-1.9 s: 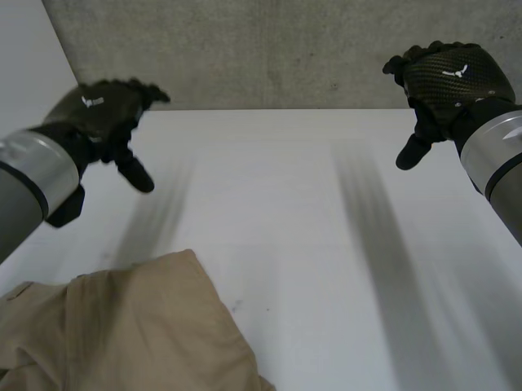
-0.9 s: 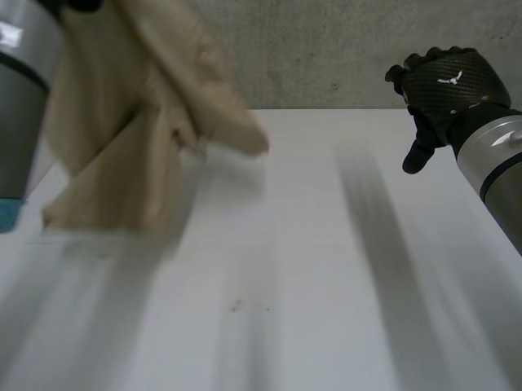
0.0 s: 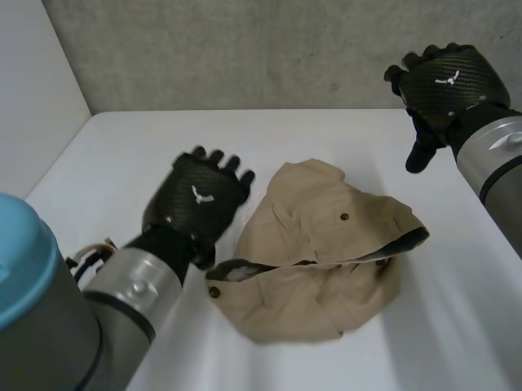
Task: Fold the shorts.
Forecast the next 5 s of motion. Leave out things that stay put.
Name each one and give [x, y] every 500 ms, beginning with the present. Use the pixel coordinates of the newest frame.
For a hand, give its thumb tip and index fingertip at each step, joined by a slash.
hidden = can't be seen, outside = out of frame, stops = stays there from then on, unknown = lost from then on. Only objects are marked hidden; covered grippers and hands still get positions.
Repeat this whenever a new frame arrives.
khaki shorts: [314, 254] [314, 254] [181, 134] [193, 178] [206, 222] [208, 231] [296, 201] [351, 201] [384, 207] [373, 204] [315, 221]
left robot hand: [208, 261]/[249, 176] [212, 314]/[238, 248] [113, 8]/[121, 0] [132, 101]/[142, 65] [151, 193]/[163, 130] [105, 260]/[123, 206] [59, 112]/[65, 83] [152, 191]/[164, 149] [249, 292]/[267, 239] [213, 205]/[223, 184] [150, 150]/[167, 127]
right robot hand: [413, 167]/[387, 77] [418, 181]/[387, 97] [418, 181]/[386, 97] [400, 200]/[368, 118] [382, 219]/[350, 140] [321, 252]/[305, 218] [378, 117]/[368, 92] [401, 86]/[391, 60] [409, 90]/[401, 66] [427, 96]/[421, 74] [435, 133]/[426, 104]

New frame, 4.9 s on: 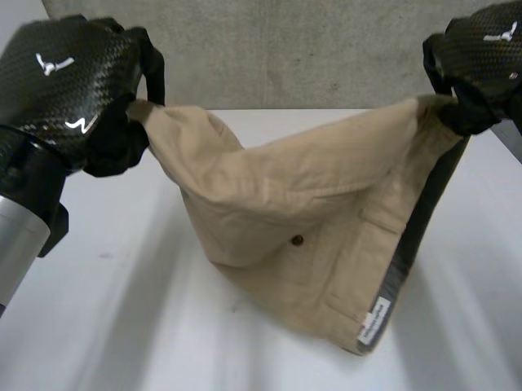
khaki shorts: [314, 208] [318, 273] [314, 275] [311, 277] [306, 212] [301, 181] [286, 193] [267, 205] [265, 213] [265, 214] [254, 220]
left robot hand: [139, 129]/[157, 104] [196, 235]/[203, 218] [193, 234]/[201, 216] [191, 232]/[199, 215] [137, 154]/[144, 132] [128, 105]/[134, 84] [151, 158]/[158, 137] [161, 245]/[170, 221] [152, 253]/[162, 228] [148, 249]/[156, 224] [140, 273]/[154, 221]
right robot hand: [446, 114]/[440, 92] [390, 211]/[366, 151] [365, 231]/[348, 187] [341, 250]/[331, 223] [384, 171]/[368, 146] [394, 119]/[373, 96] [370, 159]/[352, 137] [353, 230]/[340, 207] [372, 276]/[362, 239] [367, 282]/[358, 240] [374, 254]/[367, 232]

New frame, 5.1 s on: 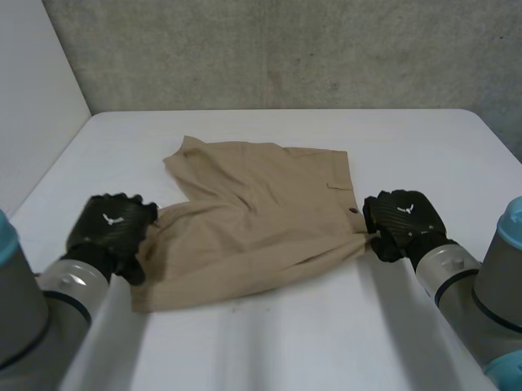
khaki shorts: [251, 222] [251, 226] [257, 210] [118, 200] [135, 208] [249, 195] [237, 212] [252, 184] [285, 141] [294, 214] [276, 203]
left robot hand: [139, 279]/[153, 220] [143, 297]/[157, 246] [138, 258]/[144, 239] [16, 16]/[23, 0] [139, 41]/[147, 18] [263, 24]/[269, 11] [261, 55]/[268, 39] [208, 51]/[216, 33] [83, 44]/[92, 26] [143, 163]/[150, 141] [147, 231]/[156, 205]
right robot hand: [376, 247]/[370, 230] [376, 257]/[370, 240] [378, 244]/[371, 227] [447, 51]/[439, 33] [351, 257]/[339, 193] [378, 242]/[369, 181] [304, 303]/[303, 243] [351, 198]/[356, 172] [455, 55]/[451, 29] [387, 148]/[374, 124] [367, 203]/[353, 181]

